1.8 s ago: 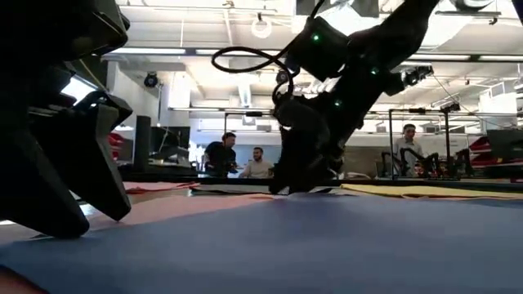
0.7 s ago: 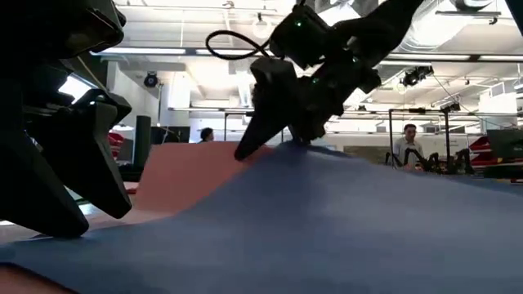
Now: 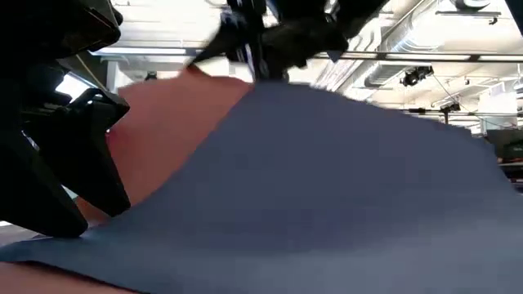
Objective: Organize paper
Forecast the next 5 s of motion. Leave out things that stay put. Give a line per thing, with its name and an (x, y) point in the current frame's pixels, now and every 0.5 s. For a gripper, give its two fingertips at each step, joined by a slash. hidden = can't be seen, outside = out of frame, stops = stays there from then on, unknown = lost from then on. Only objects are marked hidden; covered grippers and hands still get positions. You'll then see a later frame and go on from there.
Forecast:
orange paper sheet: (217, 159) (225, 171) (229, 127) (243, 151) (257, 176) (257, 176) (255, 176) (251, 177) (246, 177) (239, 174) (214, 151)
pink paper sheet: (168, 167) (176, 176) (180, 135) (178, 171) (176, 208) (176, 210) (173, 213) (170, 215) (163, 216) (153, 214) (149, 202)
blue paper sheets: (311, 200) (306, 212) (323, 176) (308, 208) (294, 241) (294, 241) (293, 242) (291, 243) (290, 243) (290, 241) (294, 235)
left gripper: (78, 234)/(122, 212) (78, 234)/(122, 214) (78, 234)/(122, 214) (77, 234)/(121, 215) (77, 234)/(119, 216) (76, 234)/(119, 216) (124, 211)/(153, 194) (183, 182)/(195, 167) (226, 164)/(228, 153) (244, 164)/(247, 158) (244, 109)/(247, 103)
right gripper: (188, 65)/(266, 88) (212, 123)/(274, 106) outside outside (284, 147)/(302, 146) (273, 155)/(283, 151) (271, 156)/(279, 152) (272, 156)/(278, 152) (269, 147)/(273, 144) (259, 126)/(263, 123) (278, 87)/(280, 79)

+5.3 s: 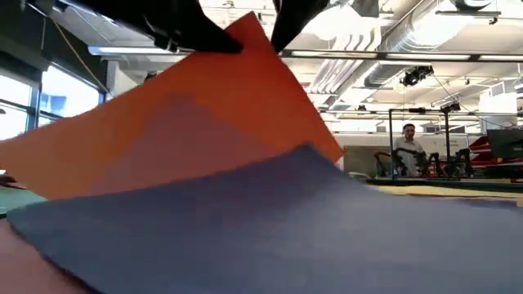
orange paper sheet: (192, 127) (200, 114) (208, 112) (232, 106) (321, 84) (410, 62) (466, 92) (498, 141) (512, 140) (496, 166) (486, 185)
pink paper sheet: (151, 192) (151, 196) (153, 205) (155, 214) (151, 220) (148, 226) (149, 227) (148, 215) (131, 173) (113, 162) (100, 158)
blue paper sheets: (294, 232) (298, 232) (301, 237) (303, 241) (306, 241) (309, 242) (309, 240) (296, 234) (246, 216) (207, 212) (183, 209)
left gripper: (239, 52)/(242, 47) (240, 33)/(244, 27) outside outside outside (195, 201)/(200, 196) (194, 201)/(200, 196) (187, 184)/(193, 180) (162, 115)/(166, 111) (141, 112)/(145, 109) (127, 118)/(131, 115)
right gripper: (276, 51)/(275, 37) (272, 56)/(271, 39) (268, 64)/(270, 54) (265, 70)/(268, 65) outside outside outside (515, 115)/(511, 110) outside outside (500, 172)/(462, 157)

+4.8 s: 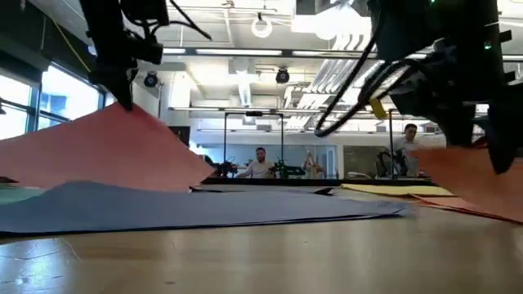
orange paper sheet: (486, 181) (485, 191) (483, 201) stops
pink paper sheet: (102, 155) (97, 163) (92, 170) (86, 184) stops
blue paper sheets: (184, 209) (182, 210) (180, 210) (180, 211) (180, 211) (186, 209) (196, 207) (189, 217) (183, 226) (212, 225) (227, 243)
left gripper: (128, 110)/(132, 108) (126, 129)/(129, 126) (123, 148)/(127, 145) (123, 138)/(127, 133) (133, 127)/(138, 121) (139, 156)/(152, 145) (143, 202)/(167, 184) (145, 203)/(167, 183) (147, 204)/(168, 183) (128, 212)/(157, 192) (133, 196)/(163, 177)
right gripper: (500, 172)/(462, 157) outside outside outside (332, 149)/(329, 145) (346, 172)/(342, 160) (369, 209)/(362, 186) (373, 215)/(362, 190) (378, 221)/(363, 193) (375, 209)/(361, 187) (378, 192)/(352, 181)

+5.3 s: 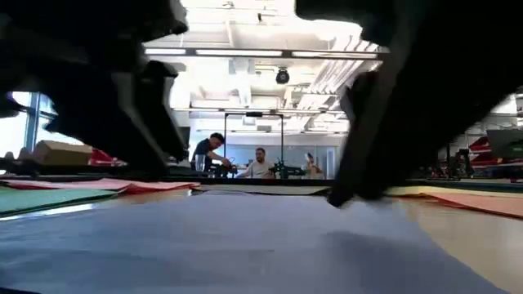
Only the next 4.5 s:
blue paper sheets: (229, 243) (225, 225) (249, 243) stops
left gripper: (162, 176)/(184, 160) (135, 204)/(163, 188) (153, 218)/(173, 199) (204, 138)/(211, 130) (217, 79)/(224, 70) (182, 58)/(186, 46) (149, 60)/(151, 50) (136, 69)/(137, 60) (133, 73)/(135, 65) (118, 47)/(120, 40)
right gripper: (369, 198)/(335, 205) (445, 247)/(393, 216) (458, 180)/(395, 179) (320, 126)/(299, 126) (336, 86)/(333, 77) (378, 46)/(380, 35) (401, 13)/(401, 6) (405, 42)/(404, 33) (416, 56)/(416, 48) (427, 66)/(426, 57)

